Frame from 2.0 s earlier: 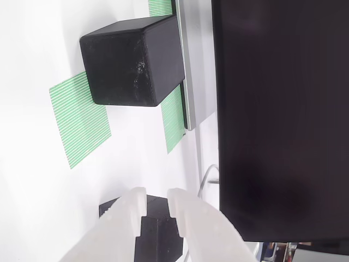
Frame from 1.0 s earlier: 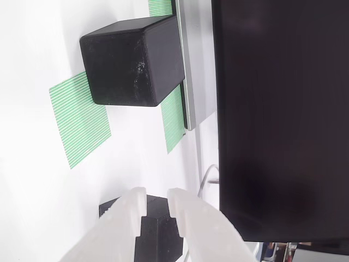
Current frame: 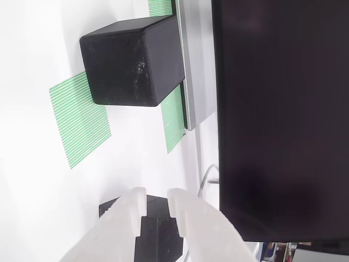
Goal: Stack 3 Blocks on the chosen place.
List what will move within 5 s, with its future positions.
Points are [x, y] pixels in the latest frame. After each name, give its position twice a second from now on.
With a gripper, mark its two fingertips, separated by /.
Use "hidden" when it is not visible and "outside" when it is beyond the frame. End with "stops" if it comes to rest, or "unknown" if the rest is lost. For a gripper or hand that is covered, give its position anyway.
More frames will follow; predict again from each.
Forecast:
smooth black cube: [133, 61] [133, 61] [141, 54] [138, 57] [152, 86] [162, 74] [200, 116] [225, 156] [218, 176] [212, 182] [212, 182]
textured black cube with seam: [142, 231] [142, 231] [149, 224] [141, 225] [150, 241] [164, 241] [164, 255] hidden hidden hidden hidden
white two-finger gripper: [142, 188]/[172, 189] [142, 188]/[172, 189] [142, 187]/[171, 189] [142, 187]/[171, 189] [141, 187]/[173, 188] [141, 187]/[205, 185] [141, 187]/[277, 186] [141, 187]/[313, 188] [141, 186]/[299, 186] [139, 186]/[289, 185] [139, 186]/[288, 185]

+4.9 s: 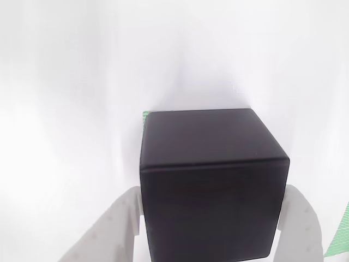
smooth black cube: [212, 182] [212, 182] [203, 120] [194, 57] [188, 19] hidden [80, 0] [133, 42] [172, 89] [185, 107] [193, 116]
textured black cube with seam: hidden hidden hidden hidden [227, 165] [225, 152] [212, 161] [212, 161] [212, 162] [213, 163] [215, 164]
white two-finger gripper: [139, 186]/[288, 185] [139, 186]/[288, 185] [140, 186]/[299, 186] [141, 187]/[309, 188] [141, 187]/[315, 188] [140, 186]/[304, 187] [138, 186]/[288, 185] [138, 186]/[287, 185] [138, 186]/[287, 185] [139, 186]/[290, 185] [141, 187]/[293, 185]

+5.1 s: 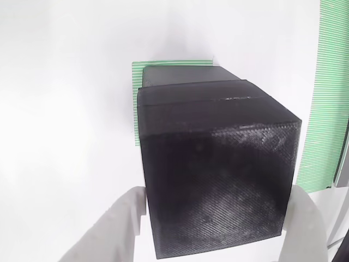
smooth black cube: [194, 118] [195, 117] [175, 93] [221, 3] hidden hidden hidden hidden hidden hidden hidden
textured black cube with seam: [216, 165] [214, 163] [198, 128] [275, 25] hidden hidden hidden hidden hidden hidden hidden
black cube with rounded edges: hidden hidden hidden hidden [8, 45] [14, 73] [19, 100] [22, 115] [17, 94] [11, 51] [7, 3]
white two-finger gripper: [141, 187]/[294, 185] [141, 187]/[299, 186] [141, 187]/[300, 186] [141, 187]/[300, 186] [141, 187]/[302, 186] [141, 187]/[309, 187] [141, 187]/[316, 188] [141, 187]/[320, 189] [142, 194]/[320, 195] [142, 213]/[320, 210] [141, 181]/[322, 183]

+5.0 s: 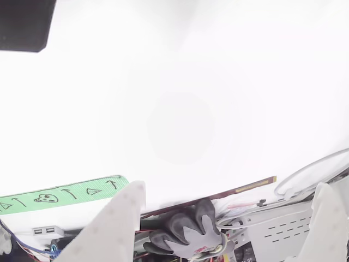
black cube with rounded edges: [7, 3] hidden hidden hidden hidden hidden [275, 26] [291, 92] [300, 121] [303, 126] [306, 131]
white two-finger gripper: [141, 181]/[322, 183] [141, 184]/[315, 186] [142, 186]/[294, 185] stops

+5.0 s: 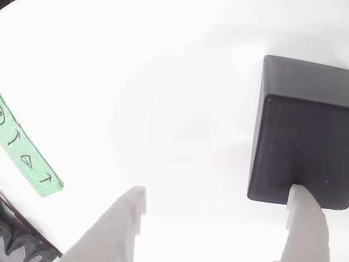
textured black cube with seam: hidden hidden hidden hidden hidden hidden hidden hidden hidden [343, 0] [308, 2]
black cube with rounded edges: [306, 131] [270, 138] [235, 145] [230, 152] [220, 159] [213, 157] [212, 154] stops

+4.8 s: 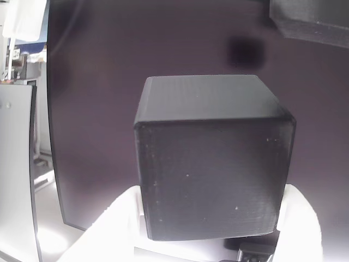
smooth black cube: hidden hidden hidden hidden hidden hidden hidden hidden hidden [29, 142] [59, 129]
textured black cube with seam: [324, 0] [284, 5] [250, 12] [235, 24] [227, 26] [227, 22] [224, 9] [219, 0] hidden [81, 145] [117, 130]
black cube with rounded edges: [212, 154] [212, 154] [212, 154] [212, 155] [213, 155] [217, 152] [220, 114] [167, 48] [113, 61] [154, 163] [199, 145]
white two-finger gripper: [138, 186]/[288, 185] [138, 186]/[288, 185] [138, 186]/[288, 185] [138, 186]/[288, 185] [138, 186]/[288, 185] [139, 186]/[293, 185] [141, 187]/[295, 185] [141, 187]/[244, 186] [142, 186]/[175, 187] [142, 186]/[172, 187] [142, 186]/[177, 187]

